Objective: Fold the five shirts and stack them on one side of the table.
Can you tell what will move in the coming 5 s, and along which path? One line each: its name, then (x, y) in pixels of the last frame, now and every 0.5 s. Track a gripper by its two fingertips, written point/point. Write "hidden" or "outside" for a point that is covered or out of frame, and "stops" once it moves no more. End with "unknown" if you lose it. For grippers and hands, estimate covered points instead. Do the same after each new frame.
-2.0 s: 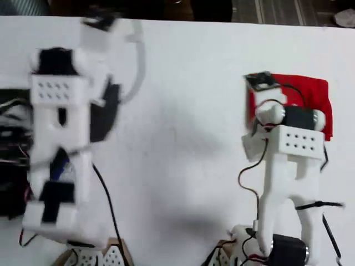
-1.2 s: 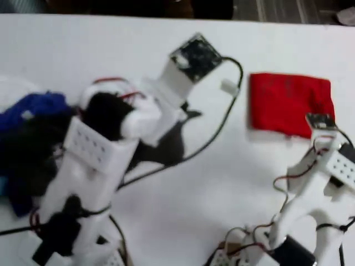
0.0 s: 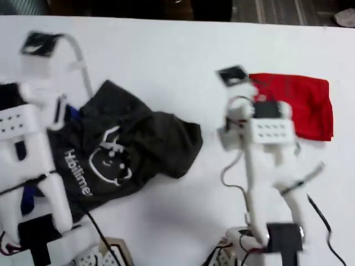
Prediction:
dark olive printed T-shirt: (108, 151) (105, 151) (106, 151) (122, 150) (161, 148) (179, 148) (183, 150) (186, 151) (189, 152) (189, 151) (187, 141)
left gripper: (44, 123)/(62, 122) (16, 145)/(32, 142) (16, 145)/(32, 142) (28, 142)/(44, 140) (59, 136)/(75, 136) (75, 129)/(92, 131) (83, 122)/(99, 125) (89, 117)/(104, 121) (90, 123)/(104, 127) (96, 121)/(101, 123) (89, 106)/(95, 108)
right gripper: (229, 143)/(240, 136) (164, 145)/(174, 132) (172, 139)/(175, 136) (199, 132)/(203, 129) (244, 130)/(248, 126) (249, 125)/(256, 120) (229, 118)/(239, 111) (209, 111)/(222, 103) (192, 106)/(205, 99) (196, 97)/(201, 94) (208, 69)/(213, 66)

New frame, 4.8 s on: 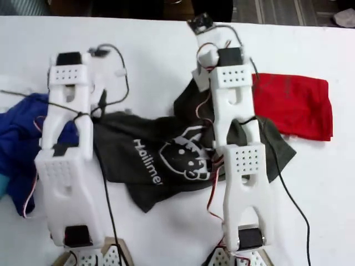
dark olive printed T-shirt: (190, 149) (184, 129) (178, 102) (180, 87) (189, 122) (189, 147) (185, 140) (181, 127) (176, 113) (175, 118) (175, 133)
left gripper: (94, 115)/(100, 117) (82, 92)/(88, 94) (61, 52)/(67, 54) (30, 32)/(35, 33) (8, 61)/(14, 63) (11, 85)/(17, 86) (26, 79)/(32, 81) (46, 63)/(52, 64) (66, 46)/(72, 48) (85, 58)/(91, 59) (100, 84)/(106, 86)
right gripper: (202, 84)/(207, 81) (217, 45)/(222, 43) (253, 26)/(259, 24) (300, 26)/(306, 26) (336, 84)/(343, 84) (336, 97)/(343, 97) (315, 72)/(322, 72) (291, 49)/(297, 48) (266, 26)/(272, 25) (247, 42)/(253, 41) (235, 79)/(240, 78)

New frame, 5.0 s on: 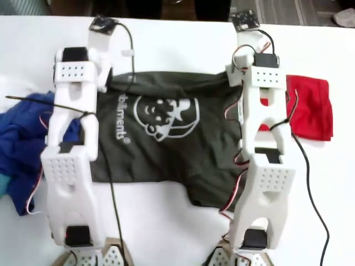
dark olive printed T-shirt: (175, 133) (175, 136) (173, 144) (172, 150) stops
left gripper: (100, 84)/(106, 86) (96, 100)/(101, 103) (85, 127)/(91, 129) (78, 161)/(83, 163) (80, 180)/(86, 182) (74, 168)/(83, 171) (67, 157)/(80, 160) (60, 145)/(77, 149) (80, 125)/(93, 129) (84, 114)/(94, 117) (78, 109)/(85, 110)
right gripper: (235, 79)/(240, 78) (234, 91)/(239, 90) (238, 111)/(243, 109) (240, 171)/(245, 168) (238, 191)/(243, 188) (244, 181)/(252, 177) (250, 171)/(260, 166) (256, 161)/(268, 155) (232, 132)/(245, 126) (225, 117)/(236, 112) (230, 110)/(237, 106)

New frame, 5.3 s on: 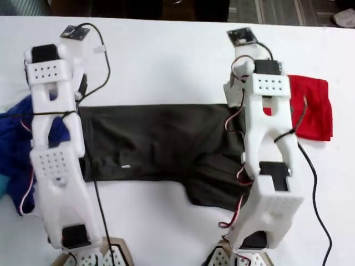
left gripper: (74, 105)/(80, 106) (77, 142)/(85, 144) (82, 172)/(90, 174) (83, 172)/(88, 173) (80, 174)/(95, 177) (80, 179)/(97, 182) (80, 174)/(89, 177) (78, 176)/(90, 183) (76, 176)/(90, 184) (71, 162)/(87, 167) (90, 163)/(105, 167)
right gripper: (232, 105)/(238, 103) (232, 106)/(239, 104) (231, 112)/(237, 110) (230, 119)/(236, 116) (230, 119)/(236, 116) (230, 119)/(236, 116) (230, 119)/(236, 116) (225, 132)/(232, 128) (219, 156)/(227, 151) (206, 162)/(214, 156) (204, 170)/(212, 164)

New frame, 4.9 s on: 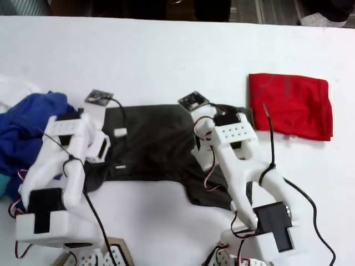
left gripper: (90, 163)/(105, 167) (90, 163)/(105, 167) (90, 163)/(105, 167) (90, 163)/(105, 167) (90, 163)/(105, 167) (90, 163)/(105, 167) (90, 163)/(105, 167) (90, 163)/(105, 167) (90, 163)/(105, 167) (90, 163)/(105, 167) (88, 162)/(97, 165)
right gripper: (205, 168)/(212, 163) (201, 175)/(208, 170) (197, 182)/(204, 176) (199, 192)/(205, 186) (204, 188)/(210, 182) (207, 188)/(214, 182) (209, 193)/(216, 188) (206, 187)/(213, 182) (222, 164)/(230, 158) (238, 141)/(248, 135) (236, 122)/(243, 118)

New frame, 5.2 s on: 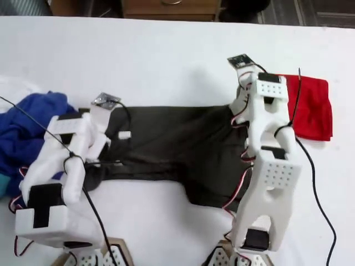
blue shirt: (32, 146) (32, 146) (32, 146) (32, 146) (32, 146) (32, 146) (32, 146) (32, 146) (32, 145) (26, 136) (19, 125)
white shirt: (14, 95) (14, 95) (14, 95) (14, 95) (14, 95) (14, 95) (14, 95) (14, 95) (14, 95) (11, 93) (7, 90)
left gripper: (88, 162)/(93, 164) (85, 159)/(90, 161) (91, 145)/(97, 147) (96, 133)/(101, 135) (94, 139)/(99, 142) (92, 149)/(98, 152) (91, 158)/(97, 162) (80, 166)/(87, 169) (59, 166)/(66, 169) (42, 162)/(50, 164) outside
right gripper: (236, 114)/(241, 112) (243, 115)/(248, 112) (231, 159)/(237, 155) (222, 194)/(230, 188) (234, 194)/(241, 188) (239, 195)/(246, 190) stops

